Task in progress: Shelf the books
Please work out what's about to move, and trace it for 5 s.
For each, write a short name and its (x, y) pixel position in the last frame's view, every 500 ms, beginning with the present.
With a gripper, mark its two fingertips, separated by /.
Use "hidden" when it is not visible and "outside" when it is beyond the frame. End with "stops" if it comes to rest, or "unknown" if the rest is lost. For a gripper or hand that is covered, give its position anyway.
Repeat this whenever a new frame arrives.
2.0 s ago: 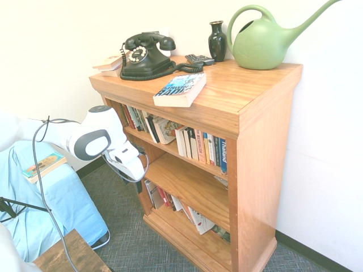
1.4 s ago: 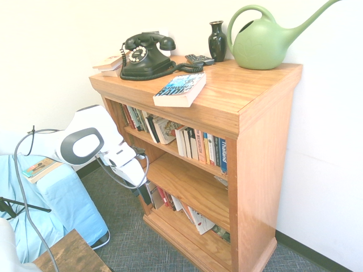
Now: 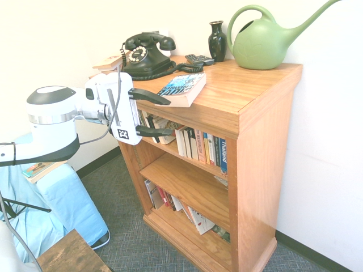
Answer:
blue paperback book: (180, 90) (180, 90) (180, 90) (180, 90) (181, 89) (181, 89) (173, 89) (137, 94) (105, 133) (125, 147) (141, 146)
gripper: (167, 106)/(170, 132) (170, 87)/(174, 114) (178, 84)/(181, 110) (179, 79)/(183, 106) (181, 83)/(183, 106) (181, 92)/(183, 103) (181, 97)/(181, 103) (128, 118)/(128, 121) (100, 157)/(98, 157) (117, 169)/(115, 169) (139, 163)/(137, 163)

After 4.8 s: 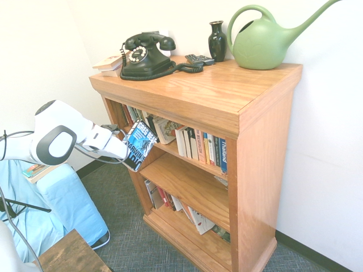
blue paperback book: (138, 146) (147, 147) (152, 146) (154, 142) (155, 141) (158, 140) (164, 136) (166, 133) stops
gripper: (133, 165)/(131, 164) (146, 165)/(143, 165) (151, 167)/(148, 166) (150, 160)/(148, 160) (151, 160)/(148, 159) (155, 157)/(152, 156) (162, 150)/(159, 150) (164, 147)/(161, 146) (162, 146)/(160, 146) stops

